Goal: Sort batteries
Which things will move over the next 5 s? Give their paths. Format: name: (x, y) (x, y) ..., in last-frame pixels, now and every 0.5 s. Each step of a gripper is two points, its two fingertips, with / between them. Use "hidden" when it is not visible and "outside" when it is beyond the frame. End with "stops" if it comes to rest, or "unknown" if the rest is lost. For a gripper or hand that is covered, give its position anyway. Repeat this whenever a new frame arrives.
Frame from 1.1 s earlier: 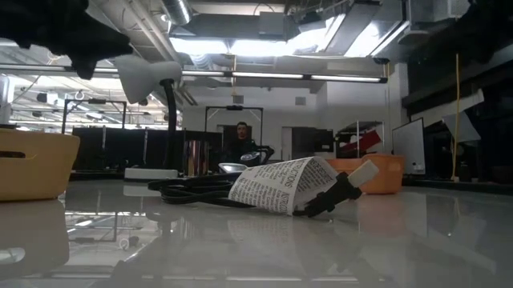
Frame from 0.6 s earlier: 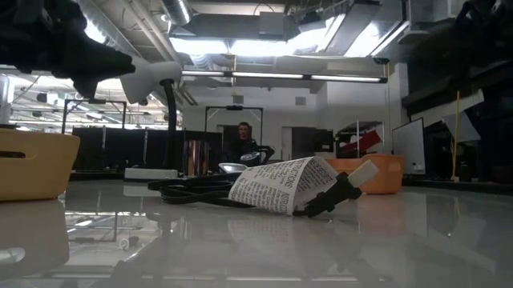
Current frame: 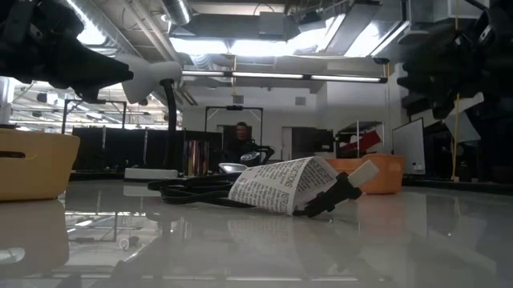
robot's left gripper: (130, 75)/(127, 70) (126, 98)/(122, 96) stops

